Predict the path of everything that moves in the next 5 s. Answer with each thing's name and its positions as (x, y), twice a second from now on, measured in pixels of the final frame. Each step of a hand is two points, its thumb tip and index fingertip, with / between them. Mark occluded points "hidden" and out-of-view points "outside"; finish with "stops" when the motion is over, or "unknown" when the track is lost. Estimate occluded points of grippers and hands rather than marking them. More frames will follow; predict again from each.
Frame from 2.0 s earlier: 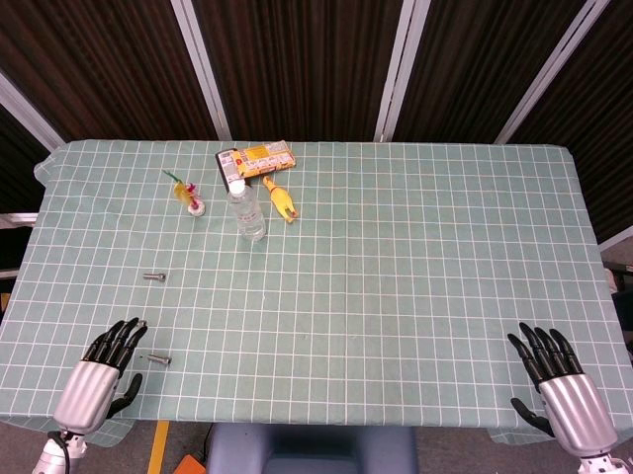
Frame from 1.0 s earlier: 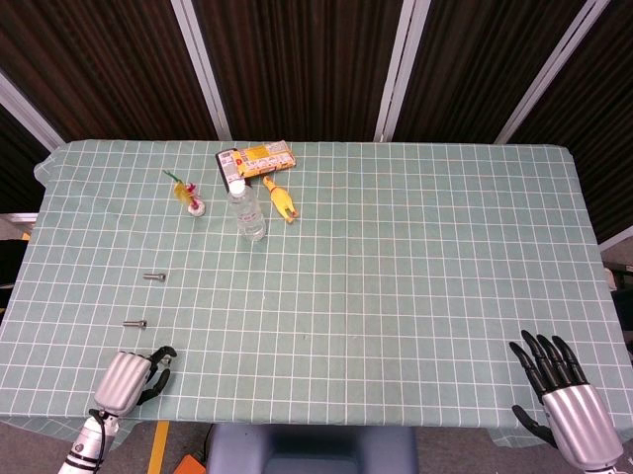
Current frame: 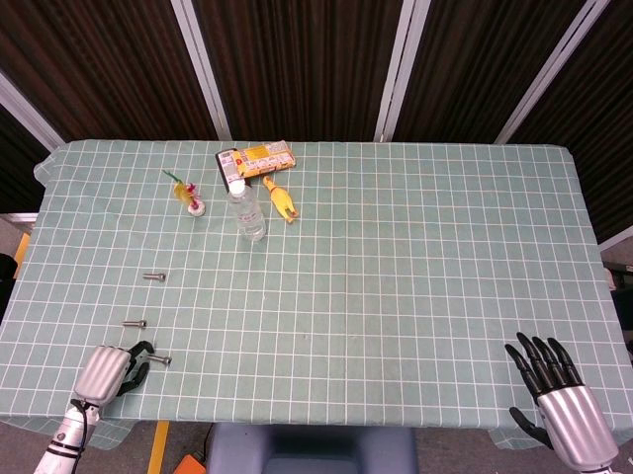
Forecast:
silver metal bolt: (159, 359) (160, 359) (162, 360) (167, 363) (174, 363) stops
left robot hand: (147, 363)/(152, 353) (149, 362)/(153, 354) (150, 362)/(153, 355) (154, 365)/(158, 357) (162, 368)/(170, 356) (147, 353)/(154, 337) (119, 331)/(123, 318) (120, 327)/(123, 315) (124, 327)/(127, 318) (125, 326)/(128, 319) (129, 325)/(131, 319)

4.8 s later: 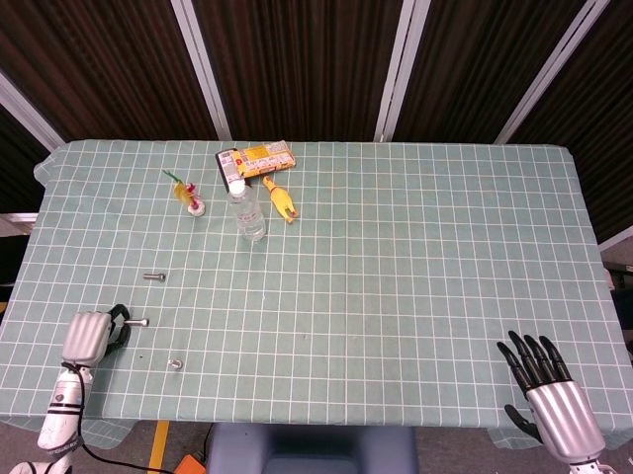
silver metal bolt: (137, 322) (144, 323) (150, 323) stops
left robot hand: (126, 325)/(128, 319) (134, 326)/(136, 319) (141, 326)/(144, 317) (139, 321)/(144, 307) (134, 300)/(137, 283) (141, 283)/(144, 269) (148, 281)/(151, 269) (149, 281)/(151, 272) (148, 281)/(149, 273) (147, 280)/(146, 273) (154, 279)/(153, 272)

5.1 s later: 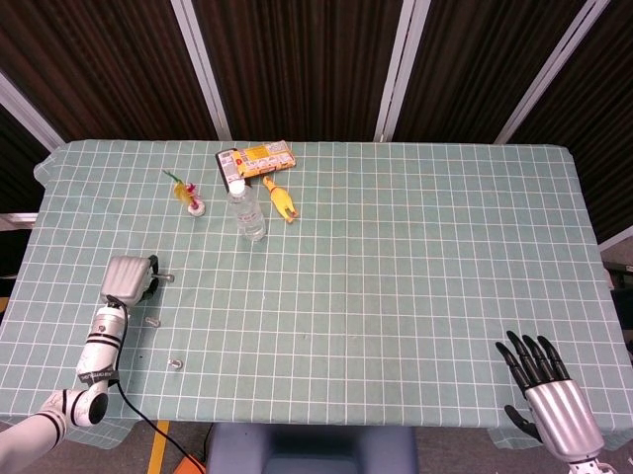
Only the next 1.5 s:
left robot hand: (156, 279)/(155, 272) (159, 279)/(159, 271) (161, 280)/(164, 267) (163, 281)/(168, 262)

